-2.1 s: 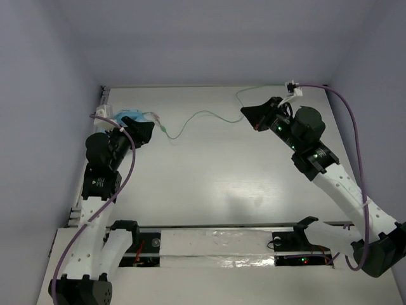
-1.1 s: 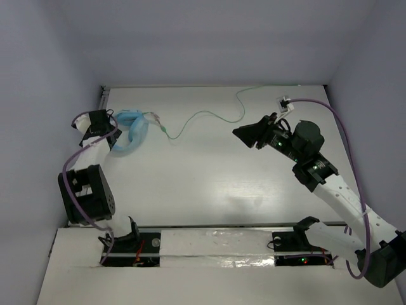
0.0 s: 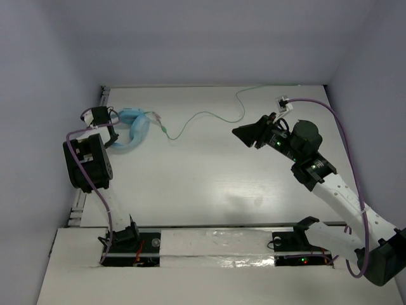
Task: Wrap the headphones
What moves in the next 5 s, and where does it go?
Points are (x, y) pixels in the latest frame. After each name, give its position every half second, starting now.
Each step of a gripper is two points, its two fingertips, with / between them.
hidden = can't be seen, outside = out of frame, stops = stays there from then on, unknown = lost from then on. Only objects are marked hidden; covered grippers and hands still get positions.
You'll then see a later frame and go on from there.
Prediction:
light blue headphones: (131, 128) (147, 112) (167, 89) (171, 78) (172, 71) (170, 64) (169, 60) (170, 57) (168, 46) (168, 44) (171, 56)
green headphone cable: (214, 114) (221, 111) (228, 113) (228, 121) (231, 124) (232, 123) (231, 120) (230, 120) (232, 119) (232, 114) (232, 109)
robot's left gripper: (109, 145)/(112, 143) (113, 126)/(116, 125) (139, 94)/(142, 93) (145, 81)/(148, 80) (144, 68)/(146, 67) (143, 67)/(146, 66) (141, 57)/(143, 56) (145, 57)/(147, 57) (143, 48)/(145, 48) (142, 43)/(145, 43) (146, 50)/(148, 50)
robot's right gripper: (232, 130)/(238, 128) (225, 131)/(225, 131) (214, 117)/(228, 109) (208, 128)/(220, 117) (224, 116)/(225, 116) (234, 114)/(250, 104) (228, 138)/(240, 128) (222, 131)/(229, 126) (232, 124)/(241, 120) (225, 134)/(240, 128) (216, 122)/(229, 116)

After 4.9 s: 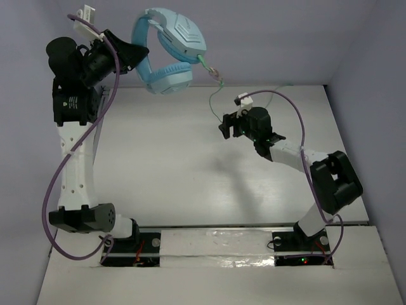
light blue headphones: (170, 51) (173, 70) (172, 72) (174, 85) (174, 81) (157, 63) (156, 69) (171, 72) (189, 94) (206, 130) (204, 131)
green headphone cable: (233, 111) (228, 105) (231, 106) (232, 110) (232, 111) (218, 119) (207, 132) (209, 138) (217, 144) (224, 160) (220, 169)
robot's left gripper: (145, 48)/(147, 48) (153, 69)/(155, 68) (151, 69)/(153, 69) (156, 89)/(158, 88) (155, 85)/(157, 84) (142, 75)/(143, 73) (147, 91)/(148, 89) (137, 80)/(139, 78) (161, 105)/(163, 103) (178, 135)/(180, 135) (175, 134)/(177, 133)
robot's right gripper: (219, 126)/(232, 120) (205, 115)/(211, 111) (213, 114)/(227, 107) (200, 118)/(211, 107) (197, 121)/(198, 120) (186, 152)/(190, 148) (174, 172)/(174, 172) (173, 180)/(174, 179) (182, 177)/(183, 176) (200, 145)/(200, 144) (214, 147)/(214, 147)

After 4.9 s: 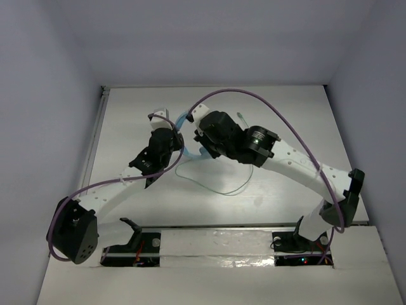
light blue headphones: (203, 135) (206, 117) (206, 117) (206, 116) (209, 130) (215, 147) (222, 152) (225, 153) (219, 146) (215, 135) (214, 120)
green headphone cable: (219, 172) (222, 159) (222, 159) (221, 160) (225, 165) (225, 163) (237, 147) (236, 150) (233, 149) (223, 146) (216, 136)
robot's left gripper: (176, 133)/(179, 133) (174, 119)/(177, 118) (175, 120)/(178, 119) (175, 118)/(178, 117) (176, 129)/(179, 128) (186, 144)/(189, 144) (193, 147)/(196, 147) (201, 146)/(204, 146) (195, 138)/(197, 138) (193, 131)/(195, 131) (189, 114)/(191, 114)
robot's right gripper: (208, 141)/(208, 141) (212, 184)/(221, 177) (192, 179)/(203, 173) (192, 177)/(192, 177) (189, 171)/(189, 171) (213, 134)/(213, 134) (239, 105)/(239, 105) (238, 115)/(238, 115) (241, 118)/(241, 118) (220, 137)/(222, 137) (209, 151)/(214, 148)

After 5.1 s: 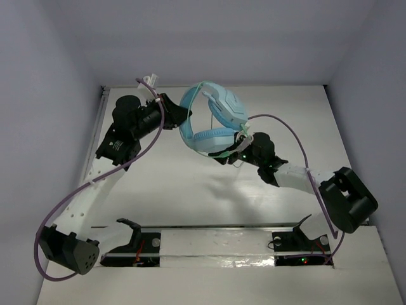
light blue headphones: (214, 118) (205, 97) (184, 88) (190, 114) (204, 142) (212, 159) (207, 160) (205, 166) (210, 156) (209, 146) (209, 137)
green headphone cable: (214, 133) (211, 130) (192, 130) (199, 147) (207, 155) (212, 166) (211, 165) (210, 164) (208, 154) (205, 148) (204, 136)
robot's left gripper: (188, 111)/(191, 111) (176, 92)/(178, 92) (160, 99)/(162, 97) (156, 118)/(159, 116) (174, 143)/(177, 142) (183, 152)/(186, 152) (177, 151)/(180, 151) (180, 153)/(183, 154) (183, 140)/(186, 141) (179, 130)/(182, 131) (177, 116)/(180, 117)
robot's right gripper: (208, 154)/(213, 151) (208, 164)/(210, 163) (194, 191)/(194, 191) (192, 179)/(192, 179) (213, 151)/(213, 151) (221, 134)/(221, 134) (226, 124)/(228, 122) (227, 124)/(231, 122) (231, 130)/(231, 130) (211, 135)/(211, 135) (216, 106)/(216, 106)

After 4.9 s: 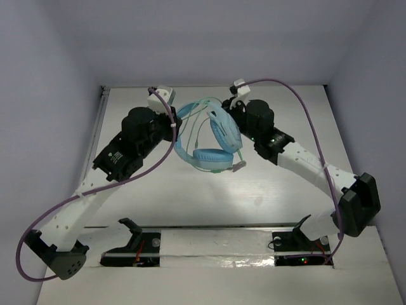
light blue headphones: (209, 136) (209, 141) (209, 144) (214, 140) (210, 124) (209, 122) (220, 129) (221, 129) (219, 125) (215, 127) (215, 127)
green headphone cable: (204, 137) (206, 135) (207, 138) (207, 133) (204, 125) (203, 126) (214, 132) (219, 133) stops
robot's left gripper: (178, 119)/(181, 120) (177, 119)/(180, 121) (181, 123)/(184, 125) (184, 118)/(187, 119) (177, 116)/(180, 116) (177, 117)/(180, 117) (205, 136)/(207, 136) (191, 129)/(194, 129) (191, 125)/(195, 125) (182, 122)/(202, 118) (169, 100)/(192, 92)
robot's right gripper: (209, 113)/(209, 113) (230, 88)/(230, 88) (226, 110)/(226, 110) (209, 130)/(212, 128) (204, 151)/(205, 151) (207, 161)/(207, 161) (253, 149)/(253, 149) (259, 154)/(261, 154) (256, 152)/(266, 155) (254, 142)/(271, 146) (261, 134)/(279, 136)

